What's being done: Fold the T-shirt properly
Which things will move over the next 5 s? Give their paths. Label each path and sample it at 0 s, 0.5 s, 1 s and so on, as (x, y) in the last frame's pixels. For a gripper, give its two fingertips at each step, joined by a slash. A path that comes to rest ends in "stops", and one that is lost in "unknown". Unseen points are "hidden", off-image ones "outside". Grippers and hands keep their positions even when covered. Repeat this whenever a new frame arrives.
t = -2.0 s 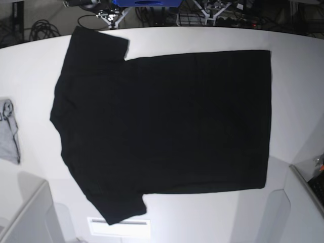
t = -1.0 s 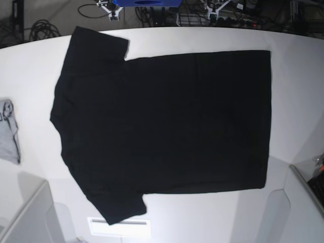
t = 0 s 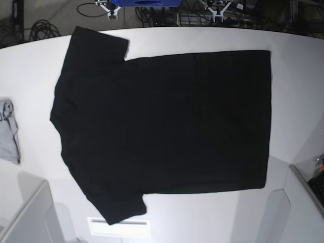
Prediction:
robot's left gripper: (211, 3)/(211, 3) outside outside (239, 7)/(239, 7) (262, 32)/(262, 32) (285, 47)/(268, 51) (282, 45)/(265, 49) (274, 49)/(257, 53) (268, 56)/(252, 61) (260, 63)/(259, 63) (260, 52)/(260, 52)
robot's right gripper: outside outside outside (62, 4)/(62, 4) (42, 50)/(42, 50) (54, 64)/(47, 59) (58, 61)/(52, 55) (71, 63)/(65, 59) (70, 58)/(70, 58) (70, 58)/(70, 58) (70, 50)/(70, 50)

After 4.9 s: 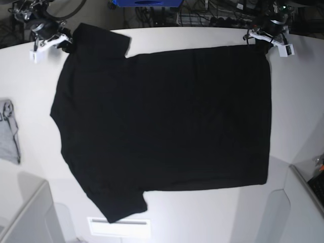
black T-shirt: (158, 120) (160, 116) (162, 111) (163, 109) (165, 111) (166, 119) (166, 127) (167, 130) (167, 132) stops
robot's left gripper: (260, 54)/(259, 54) (260, 48)/(260, 48) (271, 43)/(271, 43) (268, 53)/(267, 53) (270, 62)/(270, 62) (272, 73)/(272, 73) (278, 83)/(277, 84) (283, 94)/(283, 94) (282, 98)/(282, 99) (284, 110)/(284, 110) (285, 112)/(285, 112)
robot's right gripper: (70, 53)/(70, 52) (69, 43)/(69, 42) (70, 44)/(69, 43) (69, 59)/(68, 59) (68, 73)/(68, 73) (65, 93)/(65, 93) (69, 106)/(69, 106) (71, 114)/(71, 114) (75, 121)/(75, 120) (77, 127)/(77, 127) (78, 128)/(77, 128)

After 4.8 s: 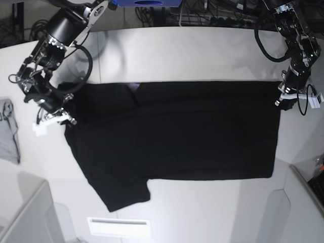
black T-shirt: (167, 133) (167, 133) (168, 134) (168, 134) (168, 134) (168, 134) (168, 134) (169, 129) (169, 122) (170, 107) (171, 97)
robot's left gripper: (285, 109)/(284, 110) (285, 112)/(285, 112) (308, 103)/(297, 119) (299, 67)/(289, 81) (300, 73)/(289, 87) (287, 84)/(277, 98) (280, 92)/(279, 93) (280, 90)/(280, 91) (282, 77)/(282, 78) (284, 62)/(283, 62) (284, 53)/(284, 53)
robot's right gripper: (76, 129)/(76, 129) (79, 131)/(75, 126) (69, 127)/(63, 121) (73, 94)/(67, 84) (73, 94)/(69, 83) (72, 96)/(68, 85) (69, 98)/(65, 87) (67, 92)/(67, 92) (65, 79)/(65, 78) (64, 65)/(63, 65) (65, 52)/(65, 52)

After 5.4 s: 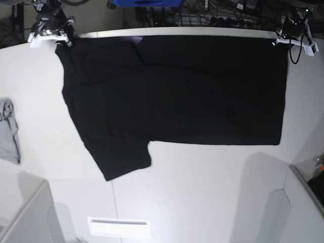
robot's left gripper: (284, 49)/(284, 49) (285, 46)/(284, 47) (289, 44)/(282, 49) (315, 44)/(302, 56) (318, 62)/(313, 67) outside (319, 85)/(319, 85) (319, 85)/(319, 85) (319, 84)/(319, 84) (321, 86)/(320, 86) (321, 104)/(314, 108)
robot's right gripper: (66, 49)/(65, 48) (67, 48)/(66, 47) (67, 52)/(63, 45) (45, 51)/(43, 43) (41, 91)/(37, 84) (75, 142)/(69, 136) (80, 164)/(71, 156) (87, 166)/(77, 159) (96, 162)/(85, 155) (105, 159)/(93, 155) (99, 154)/(99, 154)

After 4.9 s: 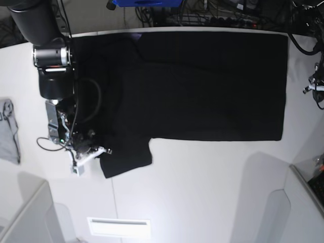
black T-shirt: (172, 91) (172, 91) (172, 91) (172, 91) (172, 91) (172, 91) (172, 90) (172, 90) (172, 90) (172, 88) (170, 84)
robot's left gripper: (319, 99)/(316, 101) (306, 129)/(292, 139) (296, 140)/(280, 147) (288, 137)/(271, 144) (287, 139)/(271, 146) (277, 143)/(275, 143) (274, 143)/(274, 143) (278, 145)/(277, 145) (278, 142)/(277, 142) (281, 132)/(281, 132) (291, 127)/(290, 127)
robot's right gripper: (99, 154)/(99, 154) (100, 154)/(100, 154) (100, 154)/(99, 154) (100, 154)/(99, 153) (100, 154)/(99, 154) (100, 154)/(99, 154) (100, 154)/(99, 154) (91, 150)/(91, 150) (91, 160)/(90, 159) (93, 153)/(92, 153) (89, 148)/(89, 148)

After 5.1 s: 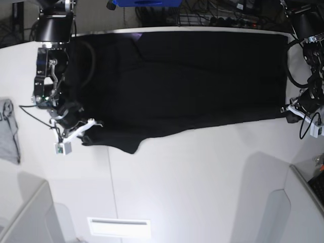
black T-shirt: (170, 83) (170, 77) (171, 73) (173, 70) (174, 68) (174, 66) stops
robot's left gripper: (289, 123)/(288, 124) (295, 110)/(294, 110) (294, 105)/(293, 105) (294, 104)/(293, 104) (292, 95)/(292, 95) (292, 92)/(291, 92) (291, 89)/(291, 89) (290, 80)/(289, 80) (289, 73)/(288, 73) (288, 69)/(287, 69) (288, 67)/(286, 67)
robot's right gripper: (89, 145)/(88, 145) (80, 136)/(80, 136) (82, 126)/(82, 126) (74, 112)/(74, 112) (76, 98)/(75, 97) (73, 86)/(73, 86) (75, 78)/(74, 78) (75, 71)/(75, 71) (75, 69)/(75, 69) (75, 69)/(74, 69) (78, 69)/(72, 67)

